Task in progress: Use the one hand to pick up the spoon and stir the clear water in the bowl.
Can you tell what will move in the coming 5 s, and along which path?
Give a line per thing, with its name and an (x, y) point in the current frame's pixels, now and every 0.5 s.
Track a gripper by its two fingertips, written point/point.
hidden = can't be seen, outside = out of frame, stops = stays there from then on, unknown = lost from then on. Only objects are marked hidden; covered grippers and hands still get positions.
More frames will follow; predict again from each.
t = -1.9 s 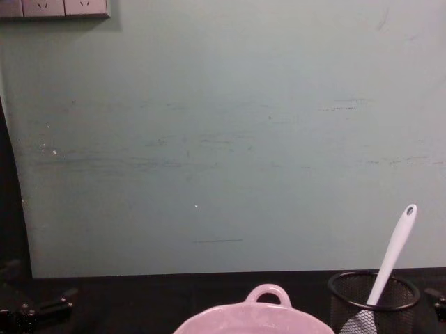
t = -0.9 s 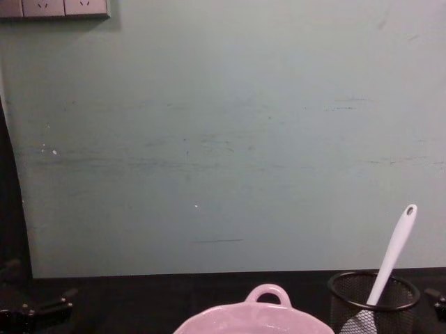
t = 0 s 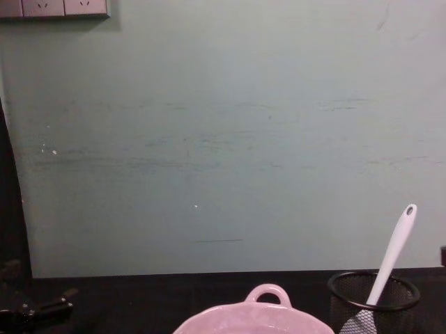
white spatula spoon: (378, 291) (378, 291) (378, 291) (378, 284) (377, 266) (377, 249) (374, 207) (368, 182) (368, 184) (328, 197) (287, 210)
robot's right gripper: outside (396, 229)/(445, 231) (374, 207)/(416, 228) (382, 214)/(406, 228) (392, 218)/(398, 222) (385, 183)/(391, 185) (368, 131)/(375, 130) (357, 103)/(363, 103) (357, 105)/(364, 104) (355, 104)/(362, 104) (298, 93)/(304, 94)

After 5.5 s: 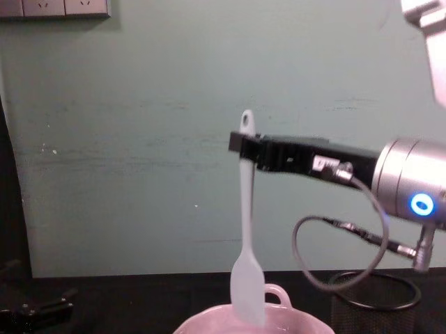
white spatula spoon: (247, 223) (230, 264) (210, 280) (224, 271) (260, 272) (256, 283) (227, 284) (223, 273) (229, 274) (222, 285) (215, 296)
robot's right gripper: (237, 139)/(244, 138) (215, 184)/(222, 182) (187, 200)/(194, 198) (207, 192)/(214, 191) (255, 193)/(261, 192) (260, 195)/(267, 193) (207, 206)/(214, 204) (205, 192)/(212, 190) (245, 189)/(252, 188) (259, 197)/(266, 195) (205, 211)/(212, 209)

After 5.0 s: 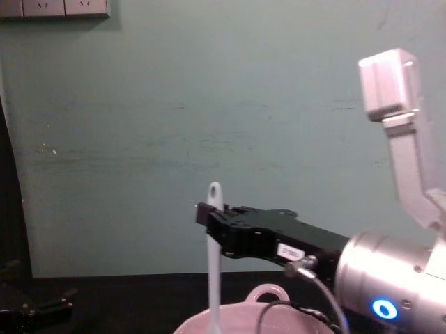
white spatula spoon: (215, 296) (209, 277) (249, 271) (268, 278) (226, 286) (212, 274) (229, 274) (251, 279) (262, 281) (258, 276) (253, 271)
robot's right gripper: (205, 211)/(212, 209) (196, 196)/(203, 195) (244, 190)/(251, 188) (265, 194)/(272, 193) (215, 207)/(222, 206) (195, 193)/(202, 191) (228, 188)/(234, 186) (260, 194)/(266, 192) (226, 206)/(233, 204) (183, 204)/(191, 202) (210, 191)/(217, 189)

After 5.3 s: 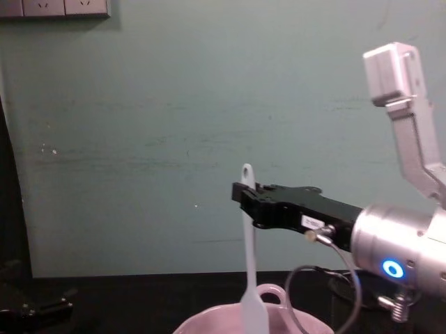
white spatula spoon: (251, 268) (223, 283) (198, 292) (198, 280) (238, 270) (259, 279) (230, 290) (203, 287) (220, 286) (236, 285) (250, 267)
robot's right gripper: (238, 189)/(245, 188) (243, 198)/(250, 196) (175, 210)/(183, 208) (178, 202)/(185, 201) (225, 189)/(232, 187) (250, 200)/(256, 199) (210, 211)/(218, 210) (184, 204)/(192, 202) (217, 195)/(224, 194) (246, 204)/(253, 202) (232, 198)/(239, 196)

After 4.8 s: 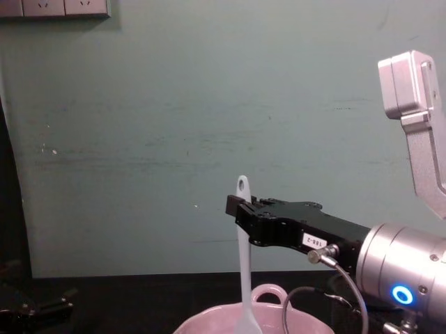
white spatula spoon: (246, 285) (256, 241) (293, 183) (345, 160) (373, 199) (376, 234) (372, 259) (378, 271) (375, 279) (373, 283) (379, 289)
robot's right gripper: (233, 203)/(240, 201) (243, 167)/(250, 166) (283, 96)/(290, 96) (349, 78)/(355, 79) (387, 120)/(394, 122) (394, 157)/(401, 159) (386, 183)/(393, 185) (391, 196)/(397, 199) (384, 205)/(390, 208) (379, 212)/(385, 214) (382, 209)/(401, 216)

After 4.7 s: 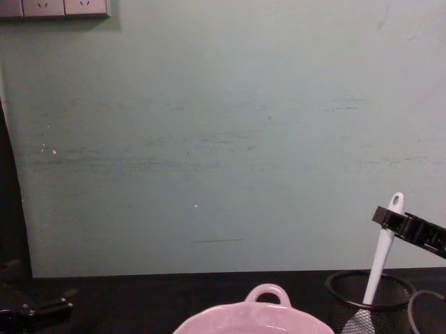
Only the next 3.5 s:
white spatula spoon: (373, 284) (383, 292) stops
robot's right gripper: (381, 214)/(387, 216) (385, 205)/(413, 216) (403, 172)/outside (438, 175)/outside outside (421, 270)/outside (409, 272)/outside (410, 273)/outside

